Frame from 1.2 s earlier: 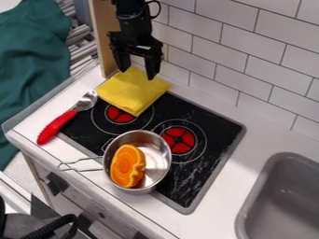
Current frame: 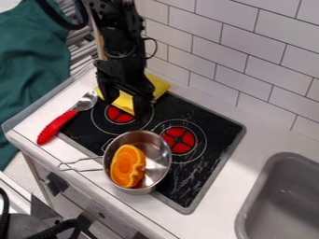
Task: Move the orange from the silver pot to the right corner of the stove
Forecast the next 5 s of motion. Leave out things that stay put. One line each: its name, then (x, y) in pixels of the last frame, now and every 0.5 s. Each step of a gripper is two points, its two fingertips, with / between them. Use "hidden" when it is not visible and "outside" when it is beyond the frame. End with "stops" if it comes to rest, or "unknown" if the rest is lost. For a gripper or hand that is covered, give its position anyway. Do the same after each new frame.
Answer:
orange half: (128, 166) (128, 166) (127, 165) (123, 169) (120, 173) (124, 172) (126, 172) (129, 173) (129, 171) (130, 168) (137, 164)
silver pot: (136, 163) (135, 163) (134, 162) (130, 165) (127, 167) (129, 168) (129, 170) (130, 171) (130, 172) (131, 171) (135, 166)
black robot gripper: (110, 103)/(140, 118) (108, 126)/(142, 141) (112, 148)/(148, 162) (117, 156)/(145, 168) (130, 156)/(144, 164) (134, 156)/(147, 164) (124, 157)/(145, 167) (114, 157)/(143, 171) (111, 159)/(142, 173) (112, 161)/(143, 173) (121, 159)/(154, 171)

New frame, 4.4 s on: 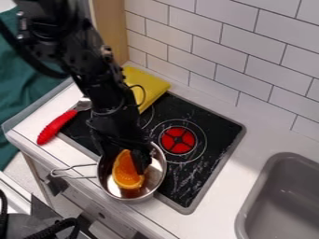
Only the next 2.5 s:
orange half: (129, 169) (135, 165) (142, 161) (147, 134) (172, 118) (199, 131)
silver pot: (130, 172) (134, 167) (138, 162) (136, 161) stops
black robot gripper: (111, 161)/(141, 174) (119, 159)/(152, 172) (127, 158)/(162, 170) (133, 128)/(166, 143) (159, 112)/(191, 131) (186, 128)/(216, 146)

